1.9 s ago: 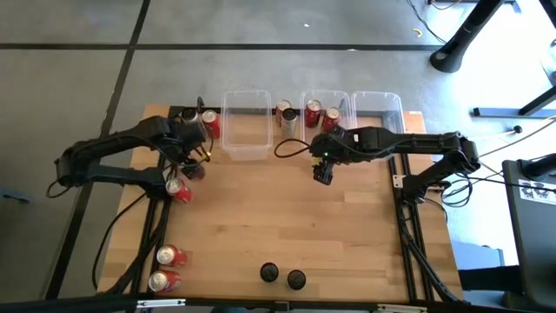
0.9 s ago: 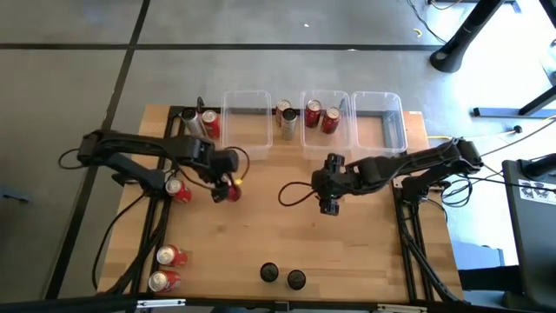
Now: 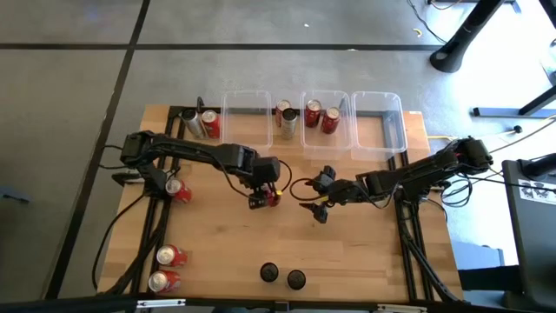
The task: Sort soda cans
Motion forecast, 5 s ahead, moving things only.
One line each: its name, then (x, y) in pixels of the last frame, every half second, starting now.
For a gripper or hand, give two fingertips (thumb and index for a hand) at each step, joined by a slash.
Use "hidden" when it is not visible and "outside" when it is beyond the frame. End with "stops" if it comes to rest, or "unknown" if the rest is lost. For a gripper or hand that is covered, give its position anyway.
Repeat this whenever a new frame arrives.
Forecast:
red soda can: (271, 195) (286, 194) (288, 194) (289, 193) (291, 193) (291, 192) (291, 192) (288, 191) stops
robot's left gripper: (263, 180)/(265, 195) (276, 178)/(277, 193) (277, 177)/(279, 192) (284, 179)/(285, 193) (290, 178)/(292, 193) (290, 178)/(291, 193) (292, 175)/(292, 193) (288, 172)/(289, 191) (265, 164)/(266, 184) (267, 177)/(268, 197) (273, 176)/(275, 195)
robot's right gripper: (299, 204)/(305, 185) (293, 213)/(296, 193) (292, 206)/(294, 195) (296, 199)/(297, 194) (296, 199)/(297, 194) (296, 201)/(297, 196) (295, 200)/(297, 194) (296, 204)/(299, 191) (295, 196)/(298, 183) (291, 183)/(300, 165) (290, 181)/(297, 166)

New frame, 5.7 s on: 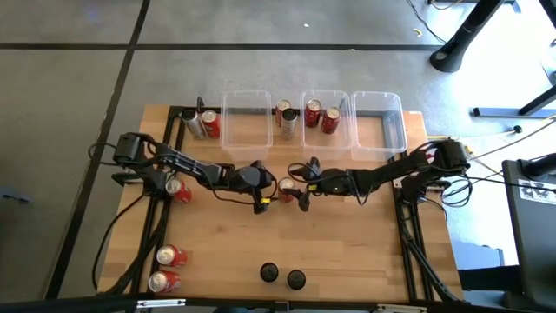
red soda can: (286, 190) (286, 190) (286, 190) (286, 190) (286, 190) (286, 190) (286, 189) (286, 188) (289, 183) (306, 158) (322, 124)
robot's right gripper: (282, 188)/(288, 172) (280, 190)/(285, 174) (280, 191)/(284, 176) (282, 192)/(287, 176) (283, 195)/(287, 179) (281, 195)/(286, 179) (283, 198)/(288, 179) (280, 193)/(285, 176) (280, 188)/(285, 174) (301, 159)/(309, 145) (317, 117)/(328, 107)

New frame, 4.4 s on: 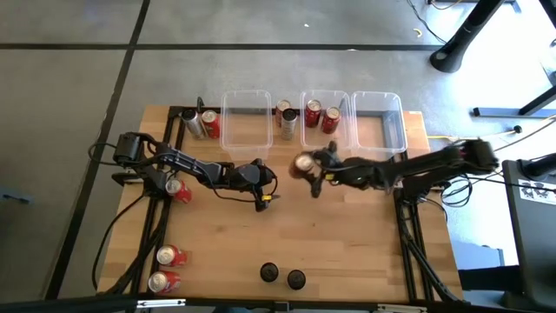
red soda can: (301, 166) (320, 130) (321, 121) (319, 125) (318, 128) (318, 132) stops
robot's left gripper: (277, 178)/(280, 196) (277, 178)/(280, 196) (277, 178)/(280, 196) (277, 178)/(280, 196) (277, 178)/(280, 196) (277, 178)/(280, 196) (273, 174)/(276, 192) (250, 170)/(253, 188) (209, 185)/(215, 202) (180, 208)/(190, 222) (161, 253)/(177, 264)
robot's right gripper: (295, 168)/(302, 153) (316, 123)/(327, 112) (313, 117)/(324, 110) (308, 123)/(319, 117) (307, 127)/(319, 120) (307, 128)/(320, 119) (309, 127)/(321, 115) (298, 173)/(303, 154) (296, 196)/(299, 176) (296, 199)/(299, 180) (297, 201)/(300, 182)

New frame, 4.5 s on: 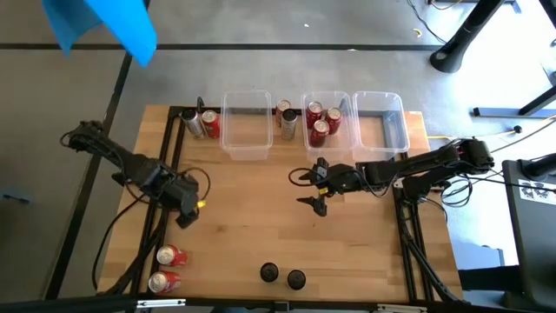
hand on the left: outside outside (62, 61)/(52, 54) (47, 115)/(34, 110) outside outside outside outside outside outside outside
robot's left gripper: (180, 208)/(190, 222) (161, 253)/(177, 264) (174, 256)/(191, 263) (213, 186)/(225, 197) (220, 144)/(233, 159) (232, 161)/(240, 177) (229, 138)/(238, 155) (226, 143)/(236, 158) (227, 151)/(237, 166) (229, 150)/(239, 165) (228, 144)/(237, 160)
robot's right gripper: (296, 199)/(299, 180) (297, 201)/(300, 182) (299, 202)/(300, 182) (299, 199)/(301, 178) (307, 181)/(314, 161) (316, 170)/(327, 151) (312, 162)/(323, 143) (289, 121)/(302, 107) (283, 121)/(294, 108) (282, 122)/(294, 110) (284, 123)/(293, 113)

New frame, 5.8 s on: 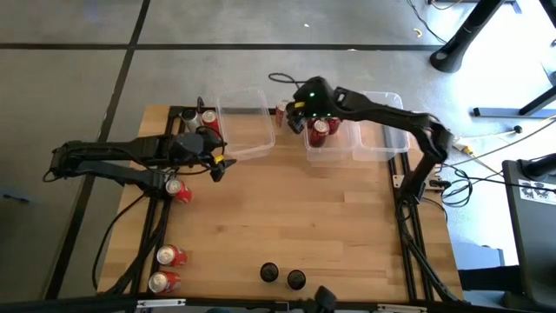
slim silver can with black top: (289, 116) (335, 93) (367, 94) (370, 103) (364, 112) stops
clear plastic bin: (246, 123) (246, 123) (246, 123) (246, 123) (246, 123) (246, 123) (246, 123) (246, 123) (245, 126) (244, 131) (244, 135)
robot's left gripper: (227, 144)/(236, 160) (227, 145)/(236, 160) (228, 144)/(237, 160) (228, 145)/(237, 160) (228, 145)/(237, 160) (228, 145)/(237, 160) (230, 141)/(239, 157) (238, 140)/(246, 156) (242, 145)/(245, 153) (241, 159)/(242, 161) (241, 159)/(242, 169)
robot's right gripper: (288, 114)/(296, 105) (337, 89)/(349, 79) (367, 87)/(381, 83) (367, 96)/(380, 94) (361, 106)/(373, 104) (358, 105)/(373, 102) (357, 98)/(372, 93) (324, 117)/(335, 106) (316, 126)/(327, 114) (310, 134)/(320, 121) (302, 136)/(312, 123)

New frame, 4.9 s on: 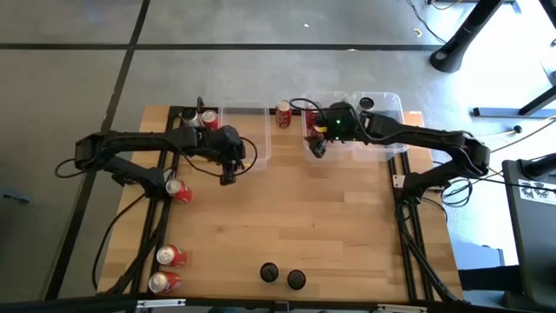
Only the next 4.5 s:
robot's left gripper: (242, 161)/(243, 167) (236, 147)/(238, 162) (231, 139)/(234, 155) (231, 138)/(234, 154) (232, 138)/(235, 153) (232, 138)/(235, 153) (232, 138)/(236, 153) (238, 150)/(240, 166) (245, 177)/(245, 194) (245, 183)/(245, 199)
robot's right gripper: (305, 137)/(314, 124) (290, 116)/(300, 103) (275, 92)/(285, 80) (275, 92)/(287, 79) (276, 105)/(287, 93) (278, 108)/(290, 97) (282, 110)/(292, 96) (295, 160)/(300, 140) (308, 216)/(307, 195) (312, 239)/(311, 217)

